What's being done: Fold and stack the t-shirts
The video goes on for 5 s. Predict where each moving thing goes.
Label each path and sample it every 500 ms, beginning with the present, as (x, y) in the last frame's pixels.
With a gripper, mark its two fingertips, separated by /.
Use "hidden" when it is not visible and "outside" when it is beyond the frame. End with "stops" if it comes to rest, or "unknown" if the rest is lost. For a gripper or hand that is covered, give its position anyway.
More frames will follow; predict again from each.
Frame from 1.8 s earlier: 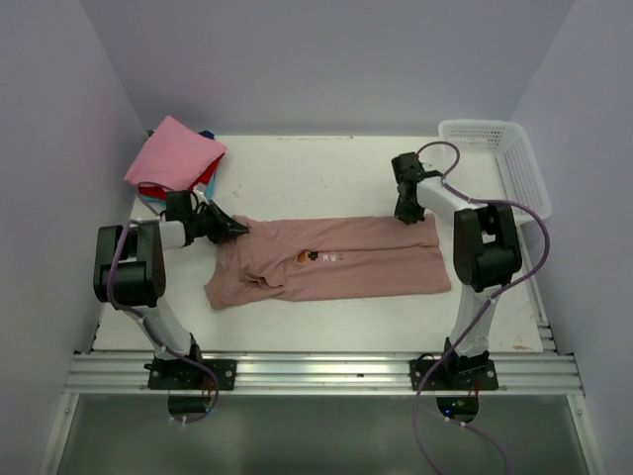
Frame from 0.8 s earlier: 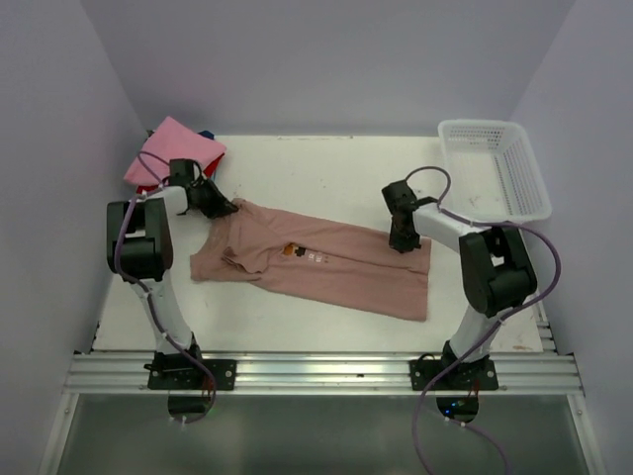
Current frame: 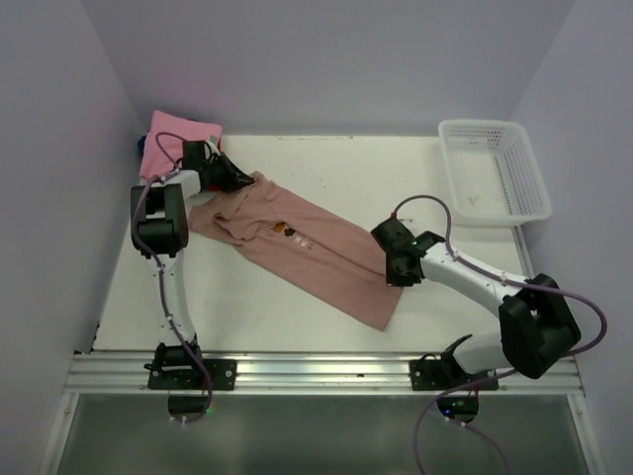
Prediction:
dusty pink printed t-shirt: (300, 245) (304, 255) (304, 257) (305, 263) (306, 268) (308, 273) (308, 273) (308, 273) (308, 273) (304, 266) (301, 264)
robot's left gripper: (254, 181)/(254, 181) (257, 198)/(257, 198) (258, 199)/(258, 199) (283, 195)/(283, 195) (306, 177)/(306, 177) (315, 171)/(315, 171) (315, 168)/(315, 168) (276, 149)/(293, 140) (279, 210)/(279, 210) (286, 200)/(286, 200) (292, 187)/(293, 187)
robot's right gripper: (398, 283)/(398, 283) (387, 238)/(387, 238) (386, 252)/(386, 252) (367, 295)/(367, 295) (350, 321)/(350, 321) (324, 360)/(324, 360) (314, 338)/(314, 338) (343, 298)/(343, 298) (355, 295)/(355, 295) (340, 311)/(340, 311) (329, 319)/(329, 319)

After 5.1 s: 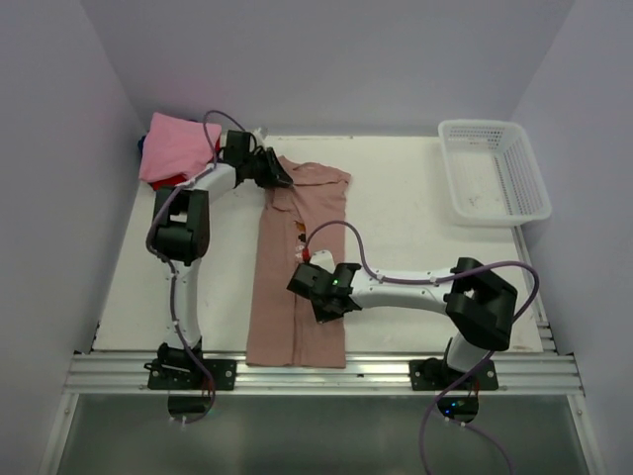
dusty pink printed t-shirt: (301, 264) (301, 264) (301, 264) (301, 264) (301, 264) (301, 264) (301, 264) (301, 275) stops
pink-topped stack of folded t-shirts: (180, 153) (180, 153) (180, 153) (171, 156) (159, 158) stops
robot's left gripper: (288, 182)/(292, 180) (250, 125)/(250, 125) (245, 168)/(245, 168) (198, 178)/(198, 178) (249, 166)/(269, 154) (320, 230)/(330, 228) (330, 245)/(334, 244) (334, 270)/(338, 269) (331, 277)/(334, 277) stops
robot's right gripper: (326, 314)/(326, 314) (314, 274)/(314, 274) (330, 283)/(330, 283) (351, 262)/(351, 262) (371, 191)/(396, 196) (348, 198)/(348, 198) (346, 182)/(346, 182) (349, 173)/(363, 180) (354, 179)/(364, 186) (364, 197)/(372, 202) (353, 193)/(358, 197)

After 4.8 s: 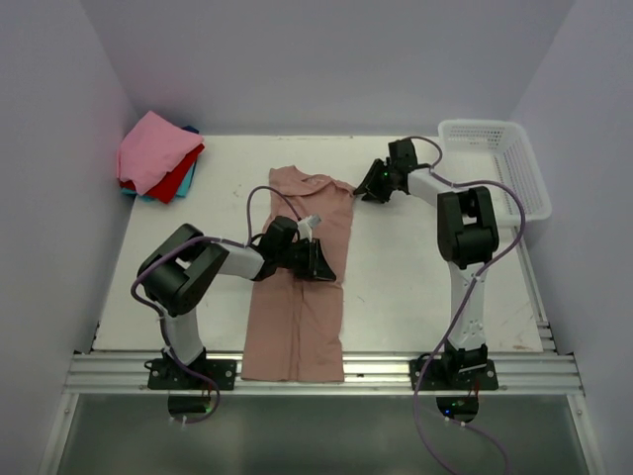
robot's left gripper: (332, 277)/(336, 277) (332, 278)/(336, 278) (331, 281)/(335, 281) (331, 283)/(334, 283) (331, 283)/(334, 283) (331, 283)/(335, 283) (331, 283)/(335, 283) (327, 281)/(331, 280) (326, 285)/(330, 285) (325, 280)/(329, 279) (277, 228)/(298, 226)
robot's right gripper: (355, 194)/(363, 199) (351, 187)/(352, 188) (352, 171)/(352, 171) (368, 177)/(380, 183) (370, 205)/(379, 210) (359, 194)/(367, 199) (358, 188)/(358, 188) (356, 173)/(356, 173) (367, 160)/(385, 164) (376, 177)/(396, 180) (353, 226)/(363, 225)

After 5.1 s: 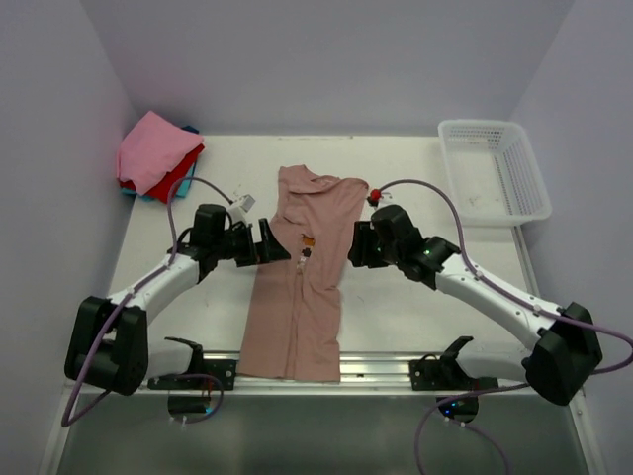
dusty pink printed t-shirt: (303, 276) (303, 276) (303, 276) (302, 276) (301, 275) (298, 273) (298, 273) (298, 273) (298, 273) (301, 268) (308, 256)
robot's left gripper: (268, 258)/(289, 255) (279, 263)/(280, 262) (306, 207)/(306, 207) (311, 206)/(311, 206) (304, 195)/(304, 195) (301, 179)/(301, 179) (302, 169)/(302, 169) (257, 138)/(258, 136) (275, 165)/(275, 165) (287, 194)/(287, 194) (290, 189)/(290, 189)
robot's right gripper: (349, 255)/(365, 253) (343, 249)/(343, 249) (345, 219)/(345, 219) (343, 221)/(343, 221) (335, 222)/(335, 222) (334, 221)/(334, 221) (334, 221)/(334, 221) (334, 221)/(334, 221) (334, 221)/(334, 221) (335, 221)/(335, 221) (335, 201)/(335, 201)

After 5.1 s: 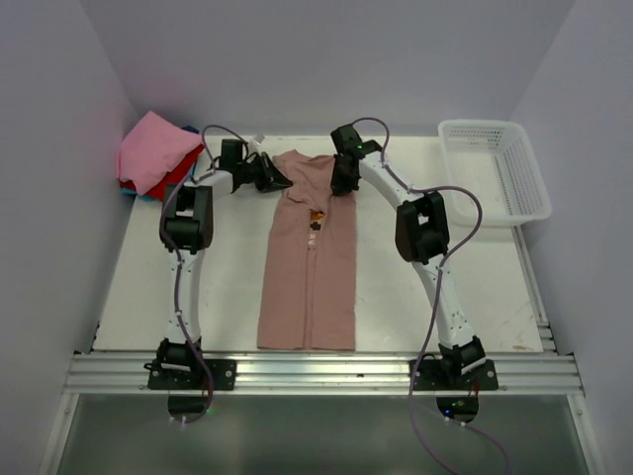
dusty pink printed t-shirt: (311, 252) (320, 240) (319, 237) (319, 237) (319, 237) (319, 237) (319, 237) (319, 237) (318, 231) (318, 217) (318, 206)
robot's left gripper: (291, 185)/(291, 185) (281, 168)/(281, 168) (264, 154)/(265, 152) (262, 214)/(269, 211) (271, 254)/(283, 251) (260, 327)/(278, 319) (272, 334)/(285, 327) (281, 335)/(281, 335) (279, 306)/(279, 306) (285, 263)/(285, 263) (277, 224)/(277, 224)
robot's right gripper: (338, 194)/(338, 194) (348, 179)/(348, 179) (345, 171)/(357, 174) (352, 211)/(377, 212) (353, 256)/(378, 257) (363, 303)/(382, 307) (362, 313)/(375, 316) (364, 321)/(364, 321) (358, 302)/(359, 302) (354, 260)/(355, 260) (355, 215)/(356, 215)

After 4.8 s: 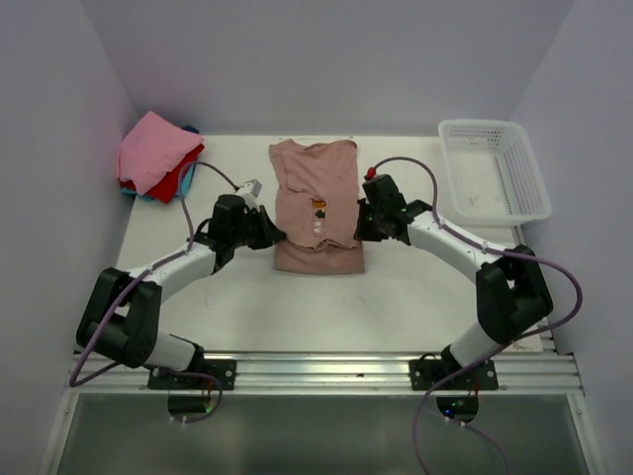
robot's left gripper: (284, 236)/(284, 236) (267, 189)/(291, 182) (270, 202)/(276, 201) (305, 213)/(305, 213) (315, 228)/(315, 228) (321, 229)/(321, 229) (323, 206)/(323, 206) (295, 203)/(303, 201) (269, 254)/(288, 249) (281, 263)/(294, 257) (286, 262)/(295, 258)
robot's right gripper: (357, 236)/(357, 236) (341, 190)/(369, 194) (370, 205)/(373, 205) (339, 208)/(339, 208) (336, 213)/(336, 213) (338, 220)/(338, 220) (342, 222)/(342, 222) (359, 234)/(359, 234) (355, 249)/(372, 251) (356, 253)/(366, 255) (355, 253)/(365, 255)

